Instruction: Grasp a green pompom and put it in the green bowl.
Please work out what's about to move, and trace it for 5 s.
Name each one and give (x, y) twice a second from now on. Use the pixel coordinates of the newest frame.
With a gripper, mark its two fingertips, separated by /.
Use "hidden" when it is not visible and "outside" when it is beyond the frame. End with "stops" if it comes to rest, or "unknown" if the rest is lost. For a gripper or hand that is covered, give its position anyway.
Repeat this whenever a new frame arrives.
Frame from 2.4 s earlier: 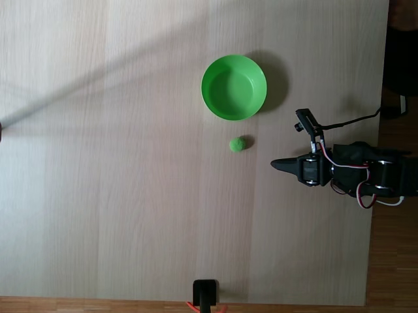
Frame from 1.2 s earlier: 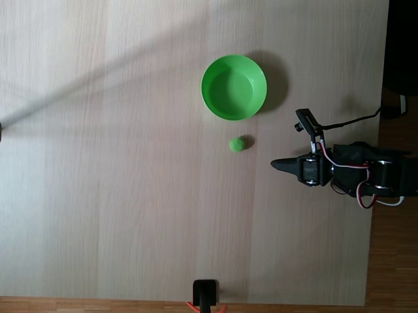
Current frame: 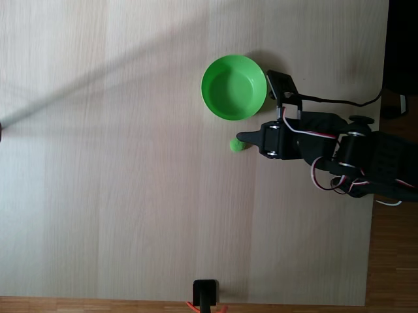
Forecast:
gripper: (246, 134)/(239, 134) (240, 146)/(231, 147) (237, 146)/(218, 147) (251, 149)/(231, 150) (250, 144)/(230, 143) (252, 143)/(232, 143) (246, 142)/(227, 141) (246, 142)/(227, 142) (247, 142)/(232, 142) (247, 143)/(233, 142) (247, 143)/(237, 142)

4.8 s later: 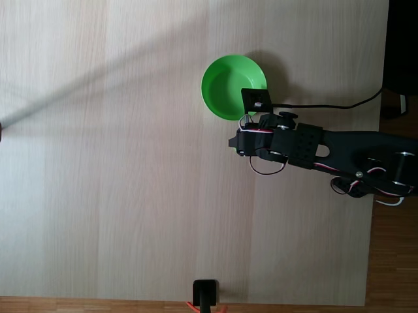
green pompom: (240, 145) hidden (242, 145) (247, 115) (243, 101) (231, 108) (227, 108) stops
gripper: (247, 143)/(233, 142) (247, 143)/(243, 142) (242, 139)/(238, 139) (245, 105)/(240, 104) (253, 91)/(239, 87) (247, 104)/(229, 102) (252, 155)/(252, 155) (261, 167)/(261, 167) (270, 169)/(270, 169) (272, 167)/(272, 167) (278, 163)/(278, 163)

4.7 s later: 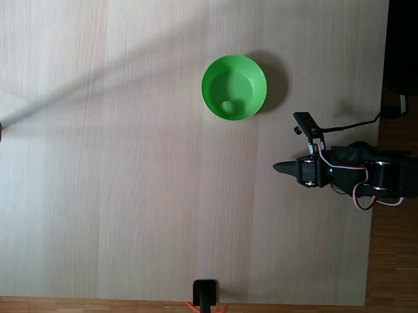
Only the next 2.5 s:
gripper: (274, 163)/(274, 163) (285, 164)/(285, 164) stops

